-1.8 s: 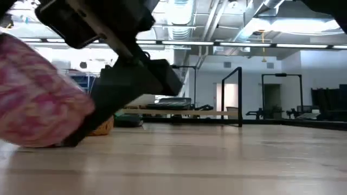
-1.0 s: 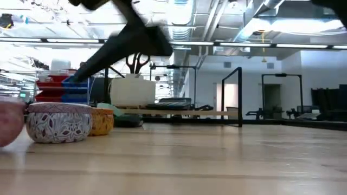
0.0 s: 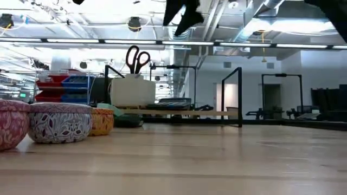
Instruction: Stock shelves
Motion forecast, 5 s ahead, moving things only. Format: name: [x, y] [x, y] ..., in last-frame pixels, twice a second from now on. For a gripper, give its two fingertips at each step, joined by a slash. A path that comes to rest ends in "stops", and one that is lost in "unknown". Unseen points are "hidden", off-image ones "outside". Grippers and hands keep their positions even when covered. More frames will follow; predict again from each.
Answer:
black calculator: [170, 105] [170, 105] [169, 104] [168, 103] [167, 102] [176, 74] [190, 28] [181, 48] [167, 86] [156, 117] [155, 121]
left gripper: [79, 4]/[73, 0] [74, 11]/[68, 6] [72, 15]/[66, 10] [72, 15]/[66, 10] [72, 16]/[66, 11] [72, 16]/[66, 11] [74, 16]/[68, 11] [77, 14]/[71, 10] [80, 12]/[74, 8] stops
right gripper: [176, 36]/[164, 25] [183, 76]/[174, 67] [187, 101]/[180, 93] [185, 102]/[179, 95] [183, 103]/[179, 96] [192, 74]/[189, 67] [201, 29]/[197, 20] [197, 46]/[193, 36] [189, 79]/[186, 69] [182, 106]/[178, 96] [175, 100]/[170, 87]

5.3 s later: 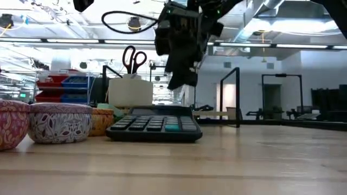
red and black scissors: [132, 73] [132, 73] [132, 73] [132, 73] [133, 73] [134, 74] [136, 74] [136, 75] [137, 74] [140, 61] [142, 25]
gray pen: [130, 86] [130, 86] [130, 86] [130, 86] [131, 86] [132, 86] [134, 87] [135, 87] [136, 87] [138, 87] [144, 88]
left gripper: [81, 12]/[75, 9] [91, 11]/[85, 7] [103, 12]/[99, 7] [129, 28]/[122, 26] [136, 40]/[129, 39] [137, 51]/[131, 49] [139, 61]/[134, 59] [143, 57]/[137, 57] [147, 61]/[143, 61] [144, 42]/[140, 42] [145, 10]/[141, 10]
right gripper: [170, 90]/[166, 72] [198, 41]/[198, 28] [222, 47]/[221, 36] [221, 46]/[223, 35] [219, 44]/[221, 33] [217, 43]/[219, 32] [215, 42]/[217, 31] stops

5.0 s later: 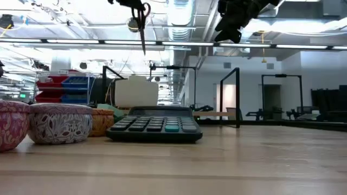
red and black scissors: [142, 25] [118, 4] [64, 45] [28, 91] [16, 108] [13, 115] [14, 116] hidden hidden hidden hidden
left gripper: [145, 10]/[141, 10] outside [57, 57]/[48, 50] [48, 92]/[35, 84] [39, 107]/[28, 102] [37, 113]/[26, 109] [51, 105]/[38, 100] [73, 84]/[68, 79] [96, 62]/[98, 58] [120, 47]/[127, 41] [138, 34]/[145, 28]
right gripper: [215, 41]/[215, 30] [212, 40]/[213, 29] [212, 39]/[213, 28] [211, 38]/[213, 28] [211, 37]/[212, 27] [210, 36]/[211, 25] [208, 33]/[209, 22] [202, 25]/[203, 15] [196, 18]/[198, 8] [192, 10]/[195, 2] [191, 5]/[194, 0]

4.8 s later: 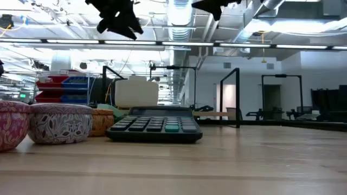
gray pen: [144, 88] [144, 88] [144, 88] [144, 88] [144, 88] [144, 88] [143, 88] [143, 87] [140, 87] [135, 87] [133, 87]
left gripper: [136, 40]/[143, 33] [142, 27]/[148, 21] [134, 22]/[140, 18] [126, 18]/[132, 15] [119, 22]/[126, 18] stops
right gripper: [191, 5]/[194, 0] outside outside [175, 29]/[173, 19] [165, 50]/[162, 41] [156, 76]/[151, 67] [151, 79]/[147, 73] [148, 79]/[145, 74] [145, 79]/[143, 76] [143, 79]/[140, 75] [141, 79]/[139, 75]

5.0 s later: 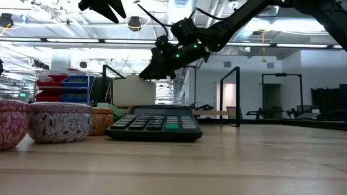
white desk organizer: [134, 92] [134, 92] [127, 92] [127, 92] [127, 92] [127, 92] [127, 92] [127, 92] [121, 93] [115, 93] [106, 95]
gray pen: [133, 87] [132, 87] [121, 86] [121, 85] [120, 85] [120, 85] [120, 85] [120, 85] [116, 85] [112, 85] [104, 87]
left gripper: [118, 23]/[126, 17] [118, 23]/[126, 17] [118, 24]/[126, 18] [118, 24]/[126, 18] [118, 23]/[126, 18] [123, 32]/[126, 28] [127, 61]/[130, 59] [123, 75]/[126, 73] [127, 75]/[130, 72] [131, 75]/[134, 72] [135, 71]/[138, 69]
right gripper: [141, 79]/[139, 75] [142, 78]/[139, 75] [142, 78]/[140, 75] [142, 74]/[139, 70] [141, 69]/[138, 65] [166, 41]/[164, 35] [189, 13]/[188, 5] stops

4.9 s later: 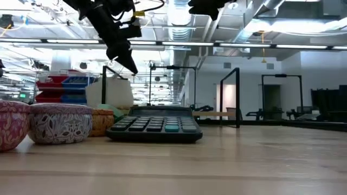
white desk organizer: [110, 94] [90, 101] [78, 105] stops
gray pen: [108, 86] [88, 92] [75, 96] [75, 96] [75, 96] [75, 96] [78, 93] [86, 64] [97, 26] [33, 68] hidden
left gripper: [135, 74]/[138, 72] [135, 60]/[137, 58] [121, 54]/[124, 53] [88, 63]/[92, 61] [79, 83]/[83, 79] [80, 93]/[83, 90] [88, 83]/[91, 81] [96, 51]/[99, 49] [102, 14]/[106, 11] [55, 63]/[61, 60] [15, 103]/[22, 101]

